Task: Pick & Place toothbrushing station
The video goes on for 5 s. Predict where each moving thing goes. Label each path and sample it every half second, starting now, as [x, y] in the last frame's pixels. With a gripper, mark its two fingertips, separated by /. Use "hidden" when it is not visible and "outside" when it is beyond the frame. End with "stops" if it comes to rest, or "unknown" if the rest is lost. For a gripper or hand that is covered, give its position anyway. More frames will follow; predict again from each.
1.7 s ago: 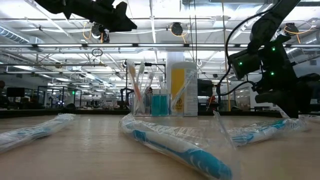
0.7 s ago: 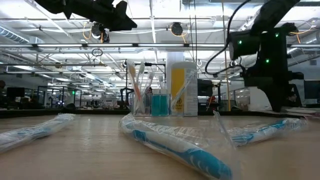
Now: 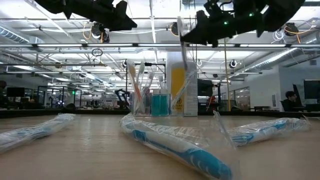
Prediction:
wrapped purple toothbrush: [183, 44] [178, 68] [175, 84] [175, 89] [173, 90] [170, 89] [167, 89] stops
robot's left gripper: [131, 28]/[136, 26] [131, 31]/[136, 29] [131, 31]/[136, 29] [131, 31]/[136, 29] [130, 36]/[135, 34] [131, 40]/[136, 37] [134, 35]/[135, 27] [115, 33]/[116, 16] [44, 87]/[57, 66] [39, 136]/[60, 121] [62, 133]/[79, 123]
robot's right gripper: [181, 40]/[181, 40] [173, 57]/[174, 57] [175, 84]/[176, 84] [175, 87]/[177, 87] [174, 70]/[178, 69] [177, 48]/[182, 49] [179, 33]/[184, 35] [181, 27]/[186, 29] [179, 23]/[182, 26] [177, 19]/[180, 23] [177, 19]/[180, 22]

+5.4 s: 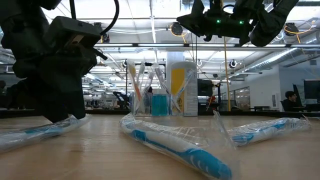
wrapped blue toothbrush: [36, 132] [43, 125] [61, 107] [99, 75] [125, 53] [142, 48] [144, 67] [143, 83] [139, 89] [137, 89] [136, 89]
robot's left gripper: [59, 135]/[72, 127] [72, 131]/[74, 131] [88, 107]/[88, 106] [125, 52]/[125, 52] [145, 25]/[145, 25] [143, 29]/[143, 29] [149, 50]/[149, 50] [149, 67]/[149, 67] [141, 78]/[142, 78] [141, 80]/[142, 80] [138, 69]/[141, 69]
robot's right gripper: [177, 19]/[180, 22] [177, 19]/[180, 22] [177, 19]/[180, 22] [176, 20]/[179, 23] [173, 30]/[177, 33] [172, 44]/[175, 46] [172, 50]/[176, 53] stops

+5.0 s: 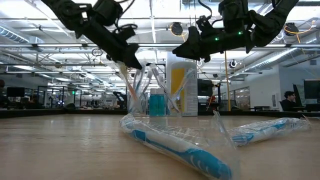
wrapped green toothbrush: hidden hidden hidden hidden hidden hidden hidden hidden [272, 86] [204, 62] [174, 67]
robot's left gripper: [138, 69]/[141, 69] [133, 47]/[135, 46] [129, 49]/[131, 49] [130, 48]/[132, 48] [132, 43]/[135, 42] [133, 42]/[136, 41] [133, 43]/[136, 42] [133, 43]/[136, 42] [135, 41]/[137, 40] [139, 37]/[139, 34] [140, 33]/[140, 29]
robot's right gripper: [173, 52]/[176, 54] [173, 54]/[175, 57] [198, 38]/[198, 43] [236, 54]/[227, 62] [261, 39]/[252, 53] outside outside outside [284, 87]/[284, 87] [203, 60]/[203, 60] [187, 76]/[187, 76]

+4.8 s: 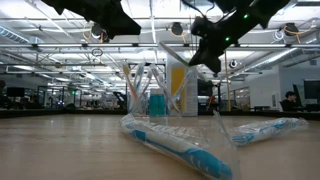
wrapped green toothbrush: [183, 62] [162, 75] [159, 67] [157, 60] [155, 52] [153, 55] [152, 57] [153, 51] [156, 43] stops
robot's left gripper: [140, 33]/[140, 29] [139, 39]/[141, 33] [145, 62]/[148, 55] [146, 60]/[148, 54] [147, 57]/[147, 57] [147, 60]/[147, 60] [147, 60]/[147, 60] [151, 52]/[151, 52] [151, 46]/[151, 46] stops
robot's right gripper: [190, 64]/[190, 64] [173, 77]/[173, 77] [162, 61]/[162, 61] [160, 52]/[160, 52] [160, 50]/[160, 50] [160, 49]/[160, 48] [159, 49]/[161, 41] [169, 16]/[173, 18] [161, 26]/[164, 32] [158, 25]/[160, 31] [158, 27]/[159, 28]

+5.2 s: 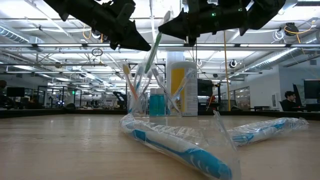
wrapped green toothbrush: [157, 44] [159, 49] [172, 50] [179, 56] [175, 70] [179, 79] [181, 85] [181, 87] stops
robot's left gripper: [149, 49]/[150, 48] [148, 50]/[150, 48] [145, 56]/[147, 54] [141, 61]/[145, 58] [139, 64]/[142, 61] [139, 64]/[142, 61] [141, 61]/[144, 58] [145, 56]/[148, 53] [147, 50]/[147, 45] [136, 32]/[132, 24] [127, 92]/[124, 88]
robot's right gripper: [159, 29]/[159, 30] [160, 37]/[161, 37] [177, 43]/[177, 43] [179, 44]/[180, 44] [173, 60]/[174, 60] [177, 68]/[177, 68] [181, 77]/[181, 77] [179, 84]/[183, 83] [178, 68]/[182, 69] [176, 55]/[180, 57] [176, 55]/[180, 58]

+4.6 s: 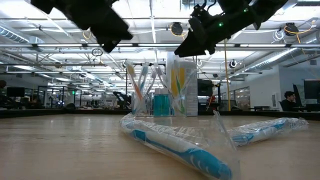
wrapped blue toothbrush: [177, 147] [171, 146] [165, 144] [162, 143] [162, 143] [156, 140] [154, 109] [155, 73] [155, 46] [165, 42] [175, 38]
robot's left gripper: [133, 34]/[128, 25] [128, 105]/[124, 101] [135, 118]/[133, 116] [128, 99]/[117, 96] [136, 90]/[124, 89] [129, 133]/[116, 134] [123, 127]/[122, 128] [127, 49]/[127, 49] [141, 36]/[139, 37] [156, 28]/[155, 28] [163, 23]/[162, 23]
robot's right gripper: [175, 54]/[179, 56] [177, 57]/[181, 60] [180, 61]/[184, 64] [178, 56]/[181, 59] [178, 56]/[181, 59] [178, 56]/[181, 59] [175, 51]/[179, 56] [175, 43]/[175, 52] [165, 29]/[165, 40] [164, 23]/[161, 36] [164, 30]/[162, 36]

